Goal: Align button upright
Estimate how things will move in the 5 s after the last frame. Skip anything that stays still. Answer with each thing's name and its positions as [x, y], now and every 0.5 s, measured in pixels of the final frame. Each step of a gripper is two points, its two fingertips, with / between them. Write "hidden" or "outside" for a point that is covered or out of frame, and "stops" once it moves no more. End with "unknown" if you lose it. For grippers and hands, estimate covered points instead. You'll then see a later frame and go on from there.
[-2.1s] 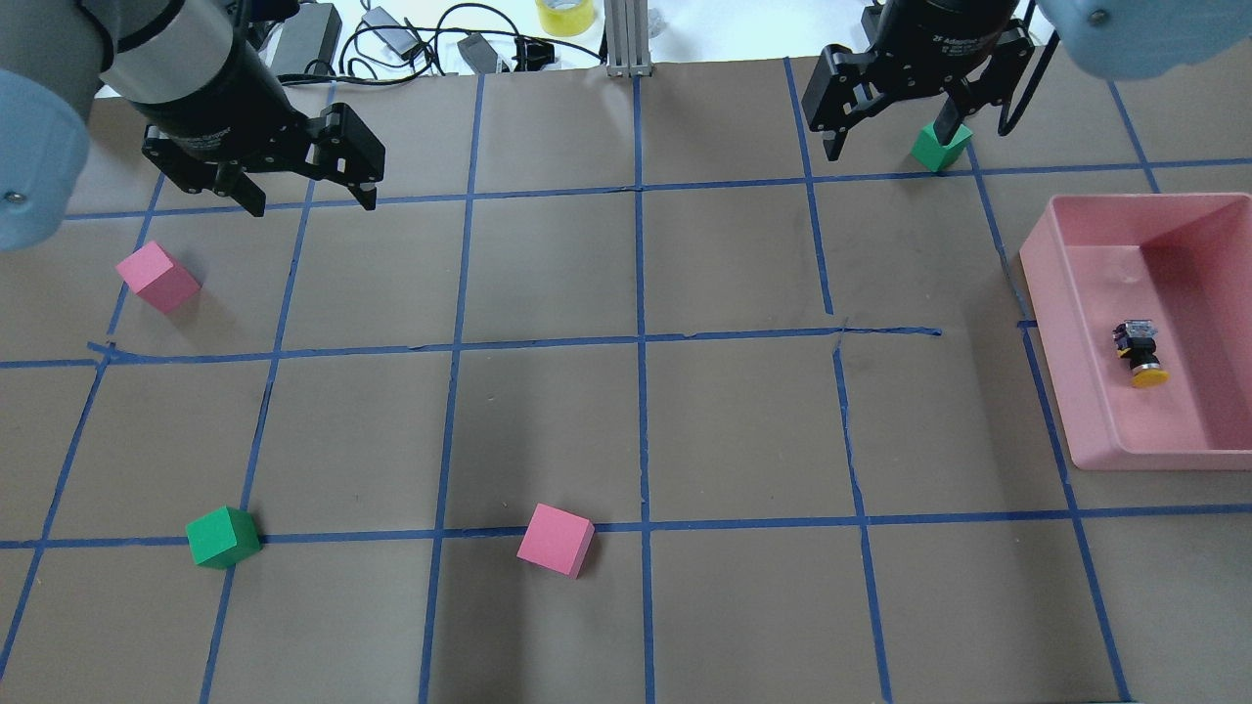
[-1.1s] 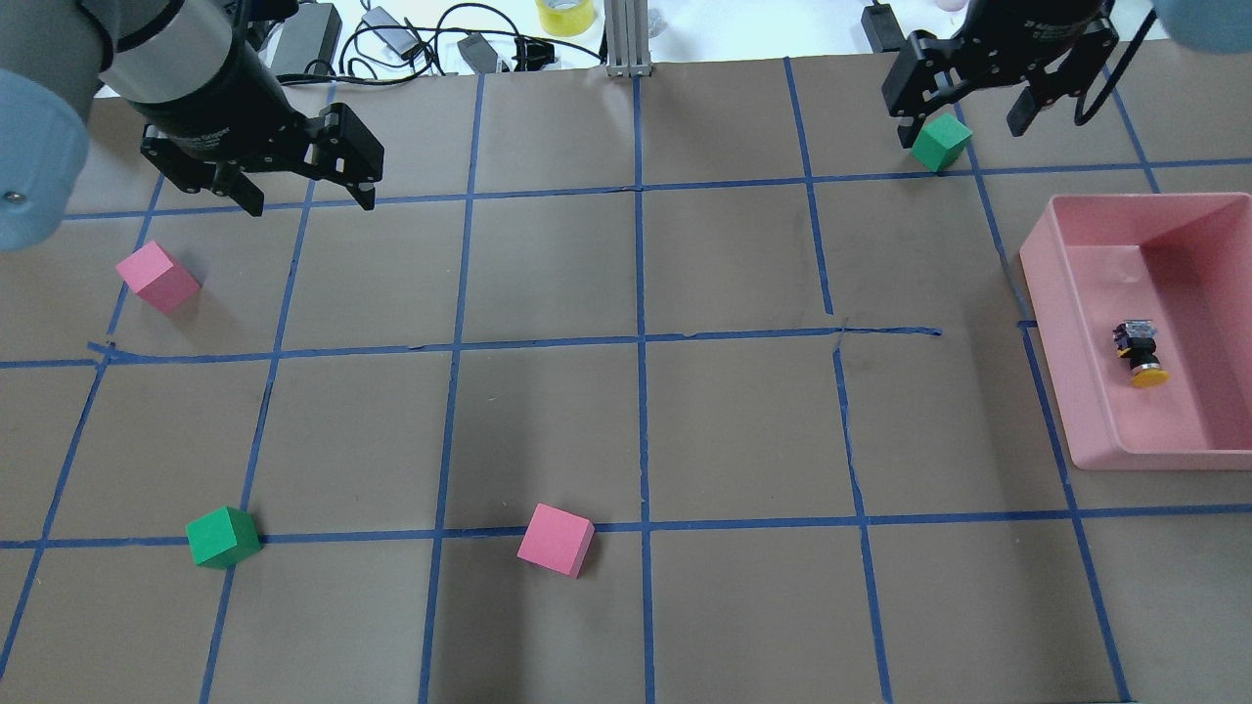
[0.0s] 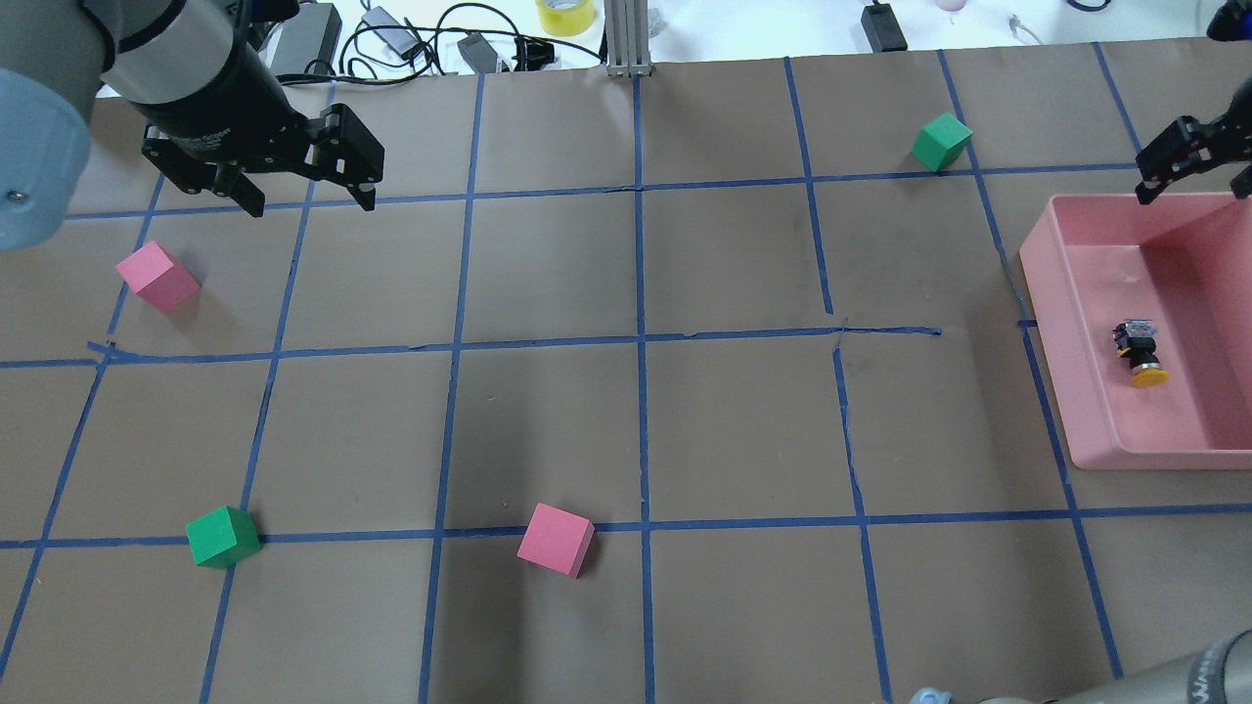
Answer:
black push button with yellow cap: [1140, 352] [1140, 352] [1140, 352] [1140, 352] [1140, 352] [1140, 352] [1140, 352] [1140, 352] [1141, 352] [1144, 350] [1161, 335]
robot's right gripper: [1145, 200]/[1233, 195] [1136, 284]/[1214, 281] [1126, 309]/[1201, 306] [1125, 313]/[1199, 310] [1121, 317]/[1194, 315] [1115, 319]/[1187, 317] [1107, 330]/[1178, 328] [1103, 335]/[1174, 334] [1111, 339]/[1158, 338] [1120, 340]/[1150, 338] [1134, 325]/[1165, 323]

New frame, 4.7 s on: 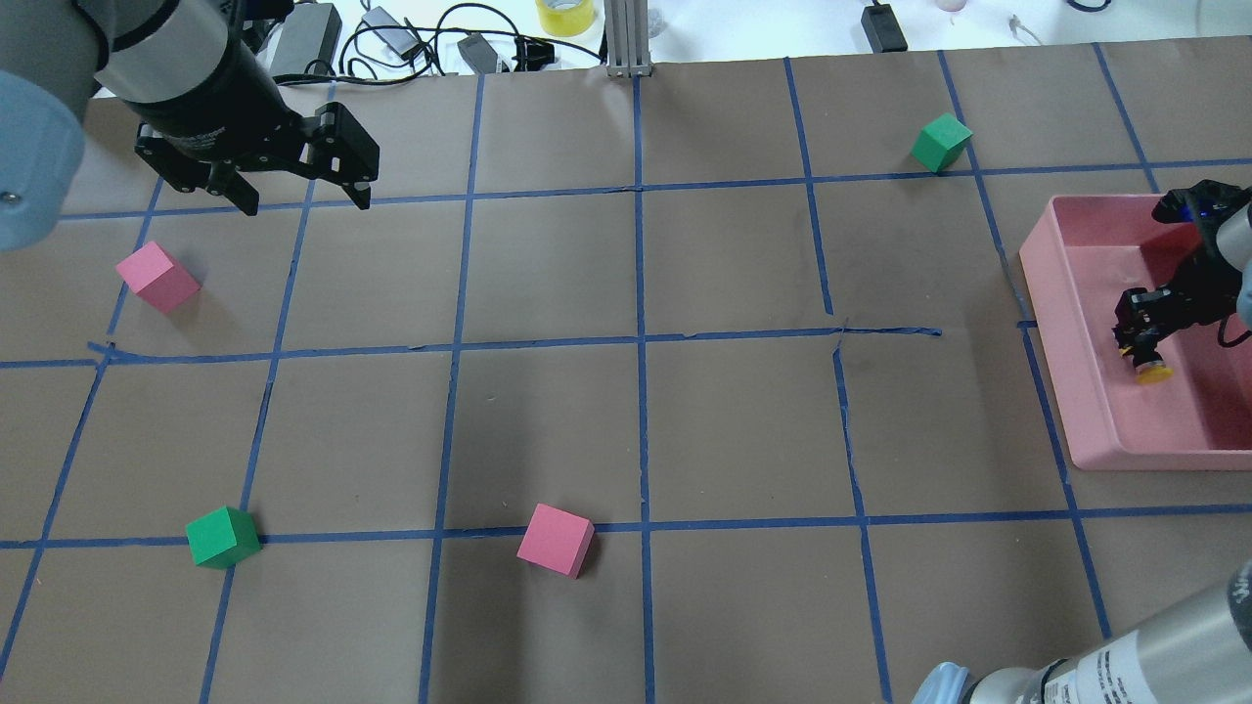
black push button with yellow cap: [1144, 350] [1170, 326] [1140, 285] [1003, 243] [859, 213] [701, 258] [641, 289] [630, 300] [626, 310] [622, 317] [623, 321]
robot's left gripper: [259, 207]/[362, 200] [259, 207]/[362, 200] [259, 206]/[362, 199] [258, 205]/[362, 198] [259, 204]/[362, 197] [262, 207]/[364, 199] [262, 206]/[363, 199] [273, 182]/[372, 174] [281, 185]/[378, 177] [287, 200]/[383, 183] [310, 220]/[404, 197]
robot's right gripper: [1122, 337]/[1153, 335] [1143, 315]/[1175, 312] [1164, 248]/[1198, 243] [1077, 185]/[1112, 178] [828, 191]/[862, 188] [680, 241]/[712, 241] [620, 275]/[650, 276] [615, 286]/[644, 285] [611, 294]/[639, 292] [606, 304]/[634, 302] [609, 307]/[637, 306]

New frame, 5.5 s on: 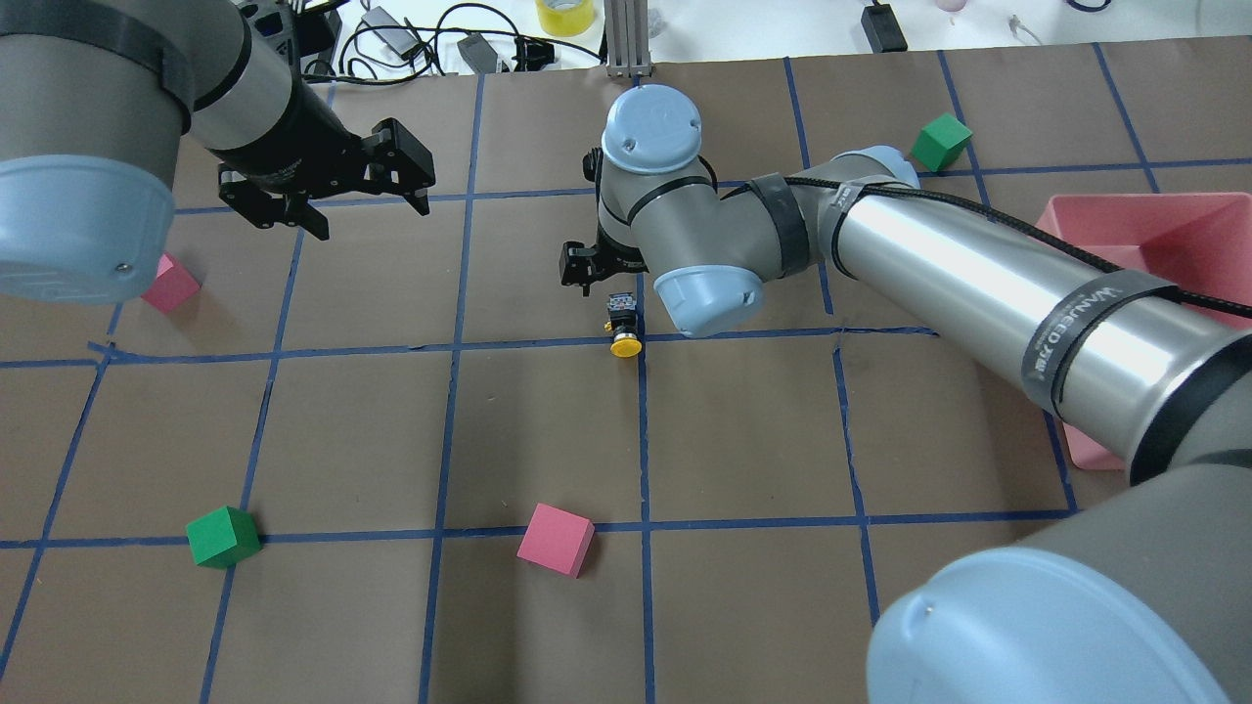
black push button with yellow cap: [624, 325] [624, 325] [624, 325] hidden hidden [624, 325] [624, 325] [624, 325] [625, 321] [623, 284] [590, 286]
robot's left gripper: [330, 231]/[421, 207] [348, 254]/[438, 231] [425, 277]/[509, 258] [497, 317]/[574, 305] [554, 332]/[627, 323] [580, 345]/[649, 337] [589, 348]/[655, 341] [597, 343]/[652, 339] [611, 338]/[641, 336] [611, 298]/[642, 295] [572, 292]/[602, 284]
robot's right gripper: [590, 289]/[658, 284] [660, 243]/[736, 234] [779, 213]/[870, 207] [798, 222]/[893, 217] [804, 226]/[899, 215] [808, 183]/[905, 173] [808, 169]/[906, 160] [811, 168]/[911, 159] stops

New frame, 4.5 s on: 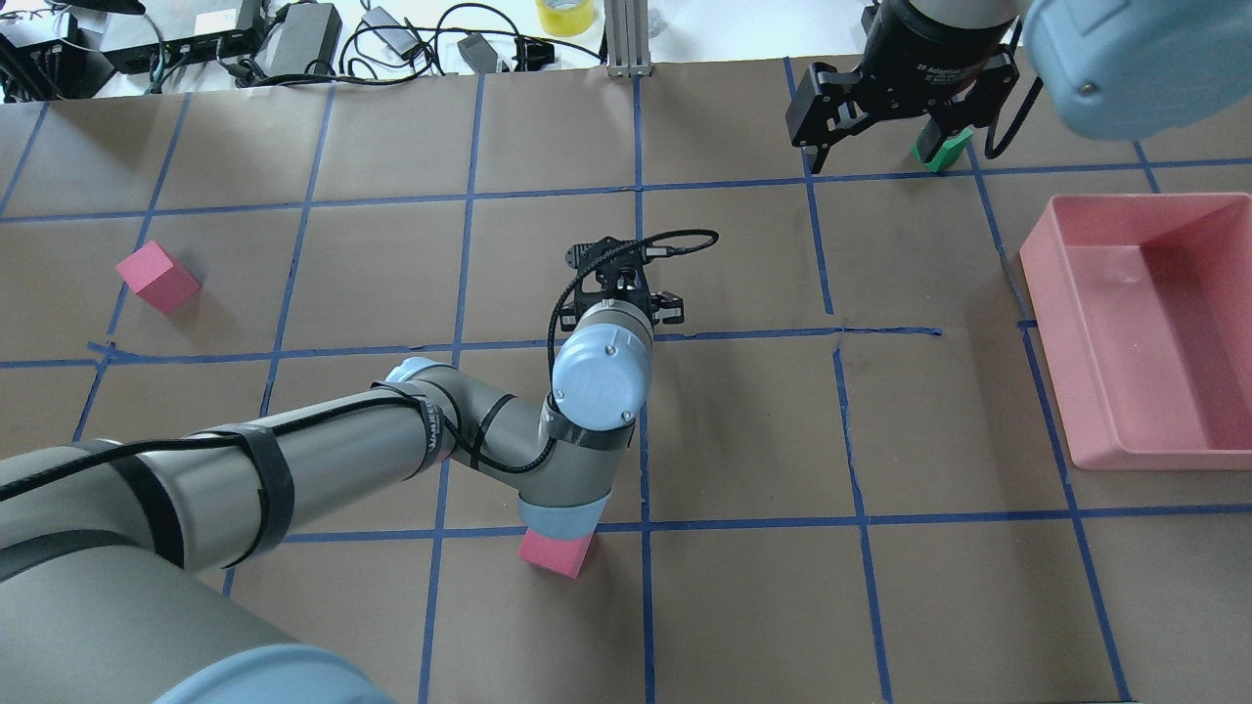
black push button with yellow cap: [622, 280] [587, 287] [601, 285] [621, 290] [635, 302] [640, 309] stops
robot's left gripper: [609, 296]/[639, 293] [570, 294]/[600, 286] [592, 297]/[617, 276] [620, 305]/[634, 276] [644, 313]/[653, 285] [644, 323]/[654, 293] [615, 297]/[641, 231] [518, 212]/[577, 152] [374, 175]/[469, 163] [319, 194]/[422, 199] [275, 203]/[383, 208]
robot's right gripper: [815, 165]/[917, 155] [816, 168]/[917, 158] [819, 161]/[921, 152] [848, 147]/[950, 142] [851, 149]/[954, 145] [848, 151]/[950, 147] [839, 151]/[940, 149] [838, 151]/[939, 149] [838, 152]/[940, 149] [828, 154]/[930, 151] [823, 157]/[926, 154]

